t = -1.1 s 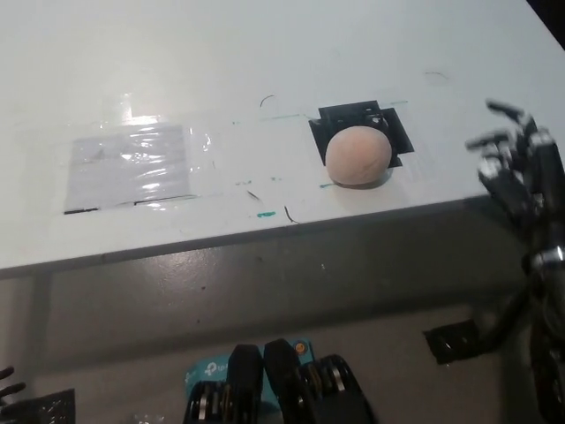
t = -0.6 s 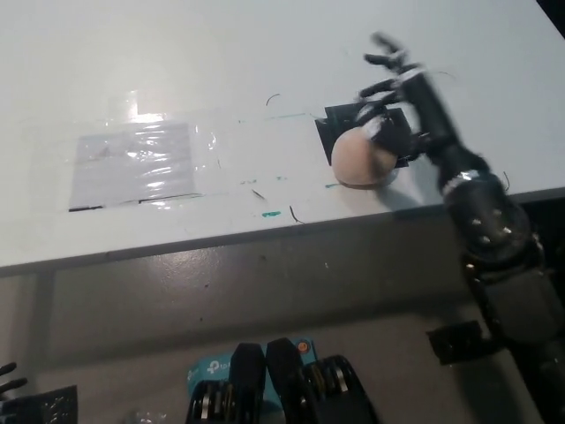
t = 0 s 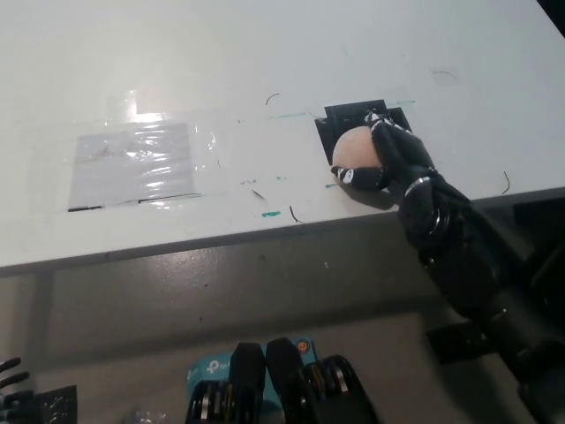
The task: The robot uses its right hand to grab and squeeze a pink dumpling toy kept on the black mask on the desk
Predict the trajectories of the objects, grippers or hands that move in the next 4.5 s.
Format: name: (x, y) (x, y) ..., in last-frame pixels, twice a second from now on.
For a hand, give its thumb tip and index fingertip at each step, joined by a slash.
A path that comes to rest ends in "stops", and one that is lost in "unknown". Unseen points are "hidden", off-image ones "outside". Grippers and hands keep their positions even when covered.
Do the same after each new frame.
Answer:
pink dumpling toy: (364, 156) (360, 158) (349, 166) (369, 135) (384, 87) (372, 112) (369, 151) (370, 155) stops
right robot hand: (333, 169)/(365, 120) (332, 159)/(359, 130) (322, 159)/(345, 138) (344, 128)/(367, 106) (357, 73)/(382, 57) (346, 104)/(364, 71) (343, 150)/(361, 99) (340, 148)/(359, 88) (379, 130)/(386, 67) (444, 119)/(437, 81)
left robot hand: (7, 405)/(33, 393) (9, 408)/(32, 395) (9, 408)/(32, 395) (8, 406)/(31, 394) (1, 397)/(29, 390) stops

